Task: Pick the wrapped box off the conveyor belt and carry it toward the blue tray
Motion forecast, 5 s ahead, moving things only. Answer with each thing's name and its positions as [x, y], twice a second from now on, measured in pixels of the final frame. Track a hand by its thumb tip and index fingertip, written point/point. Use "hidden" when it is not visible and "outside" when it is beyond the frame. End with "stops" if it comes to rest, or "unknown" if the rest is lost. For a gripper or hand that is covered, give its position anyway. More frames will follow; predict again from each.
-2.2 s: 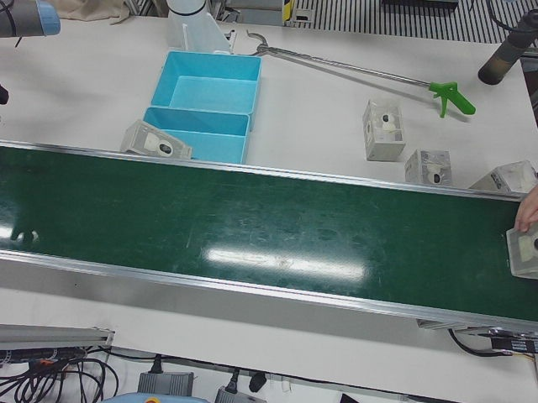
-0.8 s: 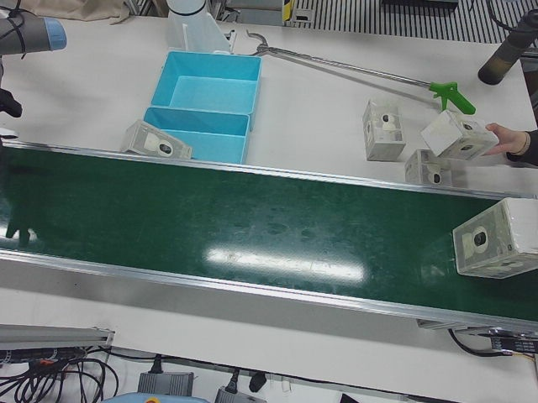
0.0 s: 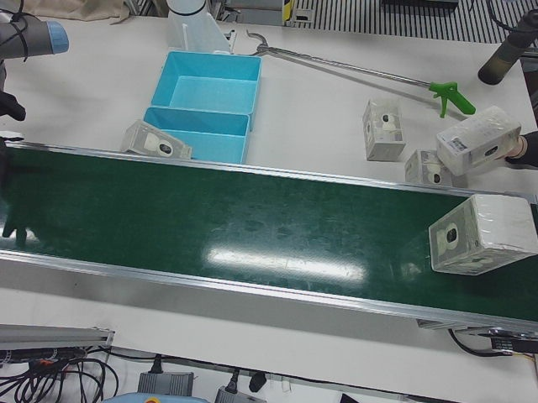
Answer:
large wrapped white box: [483, 234] [454, 231] [429, 228] [413, 226] [398, 224] [370, 221] [340, 217] [319, 215] [298, 212] [282, 211] [263, 209]
wrapped white box: [478, 140] [468, 150] [465, 160] [488, 172] [511, 183] [514, 186] [514, 186] [514, 186] [514, 184] [500, 145] [494, 142]
left robot hand: [23, 118]/[23, 139] [23, 119]/[24, 141] [24, 121]/[24, 142] [24, 121]/[24, 142] [24, 121]/[24, 142] outside outside [4, 109]/[8, 126] [6, 110]/[9, 127] [7, 113]/[10, 131] [7, 115]/[10, 133]
human hand on the right: [508, 139]/[493, 157] [493, 139]/[484, 156] [482, 143]/[478, 157] [486, 162]/[480, 172] [489, 182]/[481, 186] [491, 188]/[479, 189] [493, 191]/[475, 190] [508, 188]/[482, 188] [522, 187]/[507, 187] [503, 158]/[475, 153] [505, 148]/[465, 152]

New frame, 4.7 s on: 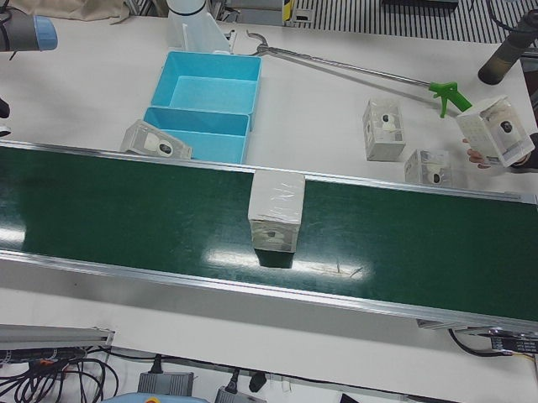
large wrapped white box: [277, 211] [256, 208] [232, 205] [207, 203] [187, 201] [169, 199] [153, 196] [138, 194] [117, 192] [95, 189] [73, 187]
wrapped white box: [495, 132] [494, 148] [489, 166] [479, 184] stops
left robot hand: [7, 114]/[10, 133] [7, 115]/[11, 134] [8, 116]/[11, 136] [8, 118]/[13, 138] [9, 118]/[13, 137] [9, 118]/[13, 136] [9, 118]/[13, 137] [9, 118]/[13, 138] [13, 119]/[19, 140] [18, 120]/[26, 143] [22, 122]/[33, 146]
human hand on the right: [496, 148]/[464, 141] [510, 148]/[465, 157] [511, 159]/[465, 169] [497, 178]/[465, 172] stops

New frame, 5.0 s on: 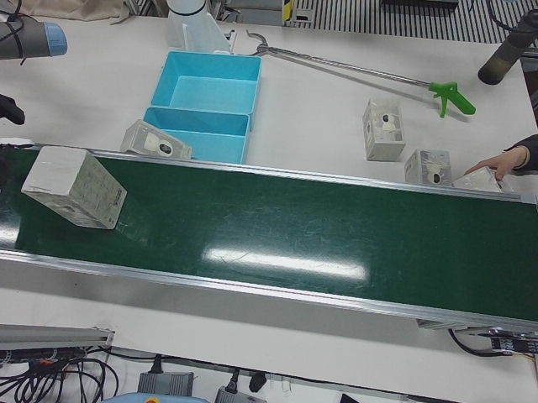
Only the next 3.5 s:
large wrapped white box: [74, 187] [59, 185] [45, 183] [30, 181] [36, 164] [41, 148] [75, 125] [144, 93]
left robot hand: [22, 122]/[33, 145] [23, 123]/[29, 157] [25, 125]/[25, 168] [26, 126]/[21, 179] [26, 110]/[24, 168] [27, 94]/[26, 157] [53, 79]/[60, 136] [113, 67]/[134, 104]

